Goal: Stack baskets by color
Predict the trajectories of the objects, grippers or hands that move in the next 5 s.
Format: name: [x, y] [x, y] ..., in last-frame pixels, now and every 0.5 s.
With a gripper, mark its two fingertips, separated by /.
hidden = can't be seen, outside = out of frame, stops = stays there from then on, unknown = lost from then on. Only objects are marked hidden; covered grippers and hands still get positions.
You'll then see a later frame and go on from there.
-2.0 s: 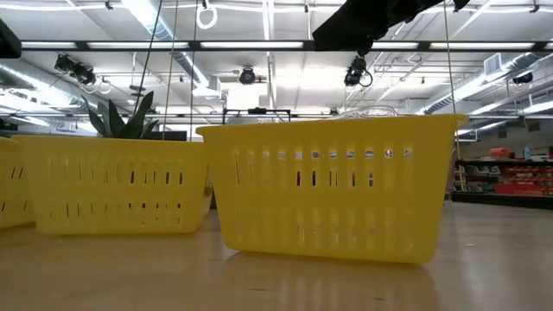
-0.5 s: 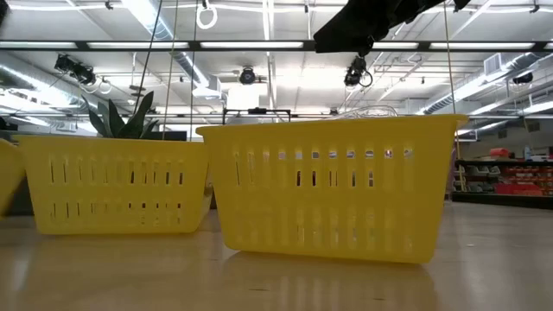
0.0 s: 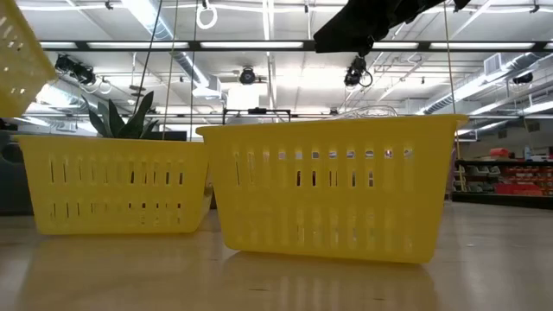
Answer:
yellow slotted basket: [13, 56] [69, 48] [79, 75] [89, 102] [92, 149] [93, 174] stops
yellow slotted basket: [118, 185] [118, 185] [108, 184] [99, 184] [95, 185] stops
yellow slotted basket: [331, 187] [331, 187] [331, 187] [331, 187] [331, 187] [331, 187] [331, 187] [331, 187] [302, 139] [272, 92] [233, 58]
robot's left gripper: outside outside [104, 61]/[103, 60] [72, 130]/[71, 129] [63, 144]/[32, 122] [214, 67]/[200, 29] [344, 22]/outside [349, 129]/[350, 103] [329, 168]/[326, 164] [333, 57]/[333, 56] [210, 24]/[208, 23]
robot's right gripper: [314, 40]/[314, 49] [314, 40]/[314, 49] [314, 40]/[314, 49] [314, 39]/[314, 49] [315, 39]/[314, 49] [318, 44]/[317, 53] [342, 30]/[341, 39] [353, 28]/[352, 37] stops

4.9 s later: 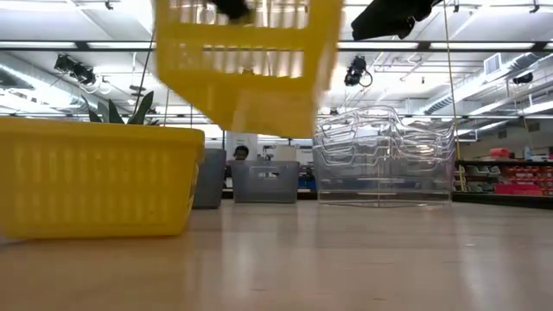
yellow slotted basket: [249, 54] [167, 78] [101, 103] [95, 133] [92, 161] stops
robot's left gripper: [238, 14]/[237, 13] [140, 18]/[139, 17] [113, 85]/[112, 84] [103, 90]/[84, 84] [95, 33]/[77, 27] outside [87, 31]/[79, 32] [62, 80]/[55, 77] [46, 130]/[39, 126] [29, 183]/[20, 180] [10, 198]/[9, 198]

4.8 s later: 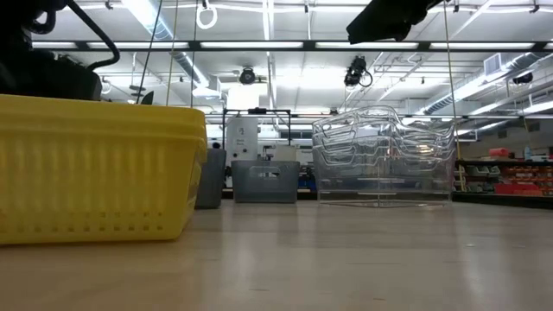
gray translucent bin: hidden hidden [66, 79] [105, 67] [159, 89] [179, 125] [181, 143] [181, 155] [181, 164] stops
robot's left gripper: [15, 198]/[8, 197] [7, 184]/[6, 184] [46, 97]/[46, 97] [92, 74]/[92, 74] [158, 94]/[158, 94] [176, 136]/[176, 136] [174, 148]/[174, 147] [173, 150]/[174, 146] [175, 143]/[176, 137] [191, 124]/[191, 116] [232, 109]/[234, 104]

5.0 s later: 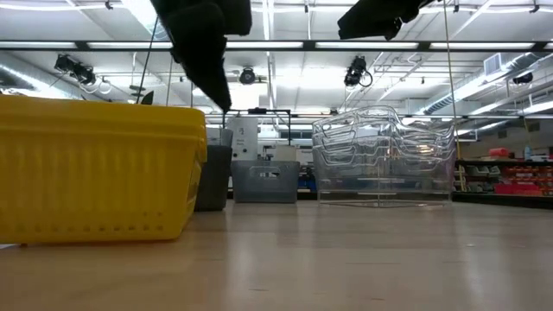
gray translucent bin: [265, 181] [265, 181] [265, 181] [265, 181] [265, 181] [265, 181] [265, 181] [264, 165] [261, 139] [249, 110] [222, 80]
robot's left gripper: [232, 109]/[234, 104] [270, 86]/[272, 85] [289, 67]/[290, 67] [295, 78]/[297, 77] [282, 113]/[285, 110] [282, 134]/[284, 132] [273, 160]/[276, 157] [265, 182]/[267, 181] [264, 171]/[264, 171] [257, 92]/[257, 92] [230, 62]/[230, 62]
robot's right gripper: [338, 28]/[338, 37] [339, 28]/[338, 37] [343, 19]/[341, 30] [345, 17]/[343, 27] [344, 16]/[343, 26] stops

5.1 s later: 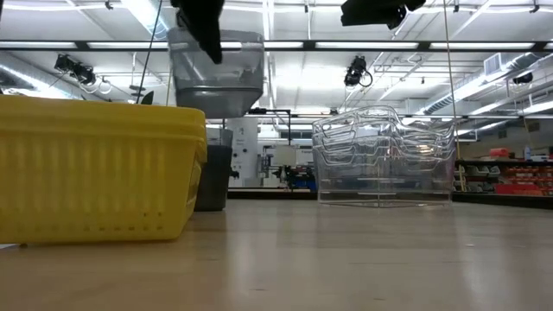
gray translucent bin: [217, 73] [181, 80] [172, 90] [178, 93] [178, 105] [172, 117] [170, 125] [169, 132] [168, 139] stops
robot's left gripper: [223, 60]/[223, 60] [187, 73]/[187, 73] [177, 92]/[178, 92] [184, 86]/[184, 86] [183, 95]/[183, 95] [173, 114]/[173, 114] [172, 116]/[171, 113] [177, 86]/[173, 78] [110, 33]/[86, 17] [97, 34]/[88, 29] [115, 53]/[114, 52]
robot's right gripper: [342, 13]/[340, 24] [342, 13]/[340, 23] [342, 13]/[340, 24] [342, 13]/[340, 24] [342, 13]/[340, 23] [342, 13]/[340, 24] [342, 13]/[340, 24] [342, 13]/[341, 24] [342, 14]/[340, 24] [349, 16]/[345, 25] [343, 47]/[341, 52]

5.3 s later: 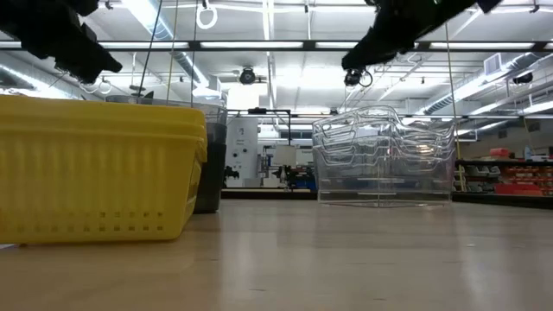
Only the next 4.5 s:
robot's left gripper: [117, 61]/[117, 61] [123, 68]/[123, 68] [120, 52]/[120, 52] [130, 53]/[130, 53] [111, 11]/[111, 11] [87, 6]/[86, 6] outside [77, 14]/[75, 12] stops
robot's right gripper: [341, 61]/[340, 65] [374, 67]/[373, 73] [405, 57]/[403, 64] [422, 44]/[418, 55] [421, 69]/[416, 79] [422, 63]/[417, 75] stops

